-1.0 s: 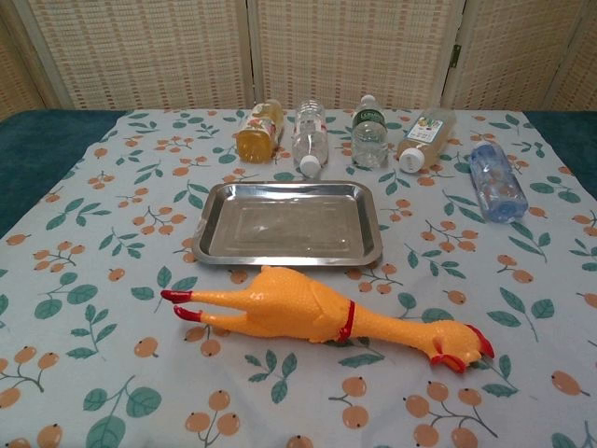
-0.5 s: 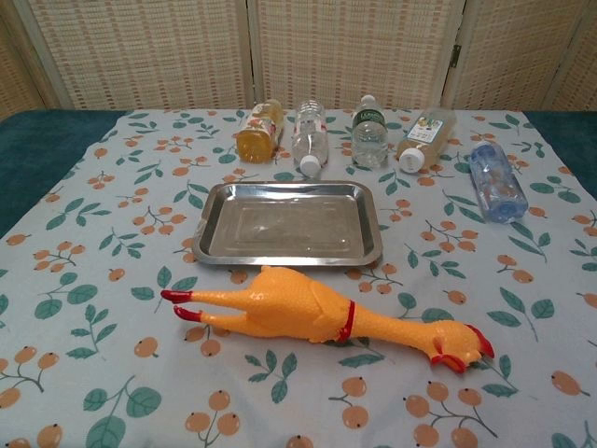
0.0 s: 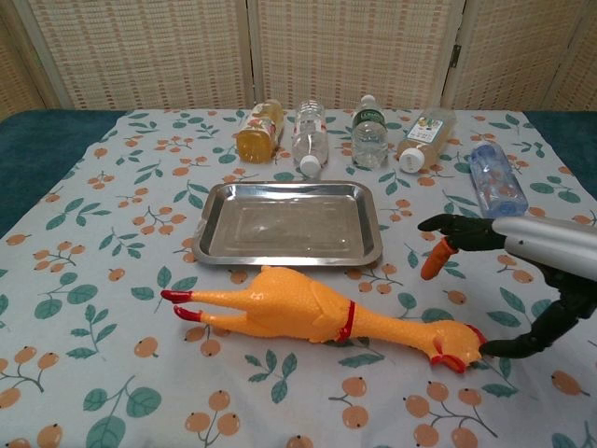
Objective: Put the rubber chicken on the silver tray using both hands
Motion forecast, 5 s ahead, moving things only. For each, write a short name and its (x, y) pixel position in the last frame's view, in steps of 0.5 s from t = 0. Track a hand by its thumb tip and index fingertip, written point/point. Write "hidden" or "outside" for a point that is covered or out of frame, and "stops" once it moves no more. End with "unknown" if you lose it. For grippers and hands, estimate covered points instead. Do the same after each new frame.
orange rubber chicken: (325, 316) (325, 316) (326, 322) (323, 305) (304, 277) (273, 238) (246, 206) (235, 186) (224, 179) (224, 181) (228, 183)
left robot hand: outside outside outside outside (0, 271)/(36, 160) (58, 261)/(99, 159) (123, 240)/(158, 151) (154, 230)/(181, 142) (176, 206)/(188, 123) (176, 205)/(188, 147) (178, 199)/(182, 147)
right robot hand: (479, 349)/(425, 276) (417, 346)/(382, 295) (394, 357)/(375, 319) (386, 329)/(375, 298) (365, 288)/(358, 260) (333, 248)/(328, 220) (303, 221)/(303, 191) (285, 203)/(288, 175) (267, 202)/(275, 173) (269, 198)/(275, 171) (278, 202)/(283, 175)

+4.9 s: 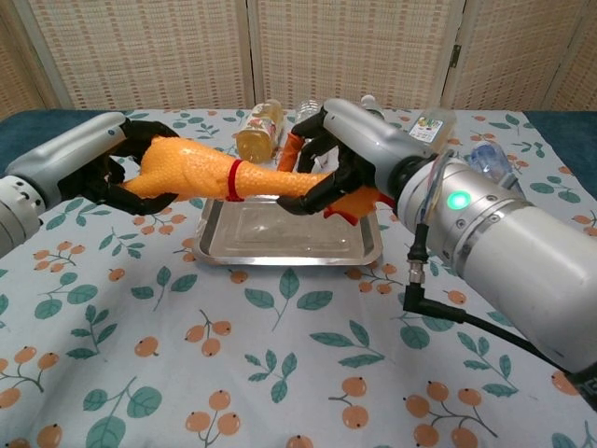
orange rubber chicken: (228, 179) (229, 196) (232, 200) (227, 179) (236, 187) (247, 172) (266, 168) (275, 186) (287, 211) (300, 193) (287, 209)
left robot hand: (177, 194)/(182, 142) (180, 220)/(184, 165) (181, 240)/(202, 161) (185, 180)/(194, 138) (185, 213)/(204, 145) (178, 209)/(203, 123) (133, 157)/(146, 74) (108, 141)/(121, 62) (107, 152)/(127, 74) (49, 165)/(82, 78) outside
right robot hand: (277, 201)/(283, 173) (280, 207)/(284, 182) (279, 209)/(285, 185) (275, 204)/(283, 177) (282, 204)/(289, 179) (293, 188)/(299, 164) (309, 188)/(317, 165) (314, 207)/(313, 171) (322, 225)/(309, 139) (369, 203)/(348, 107) outside

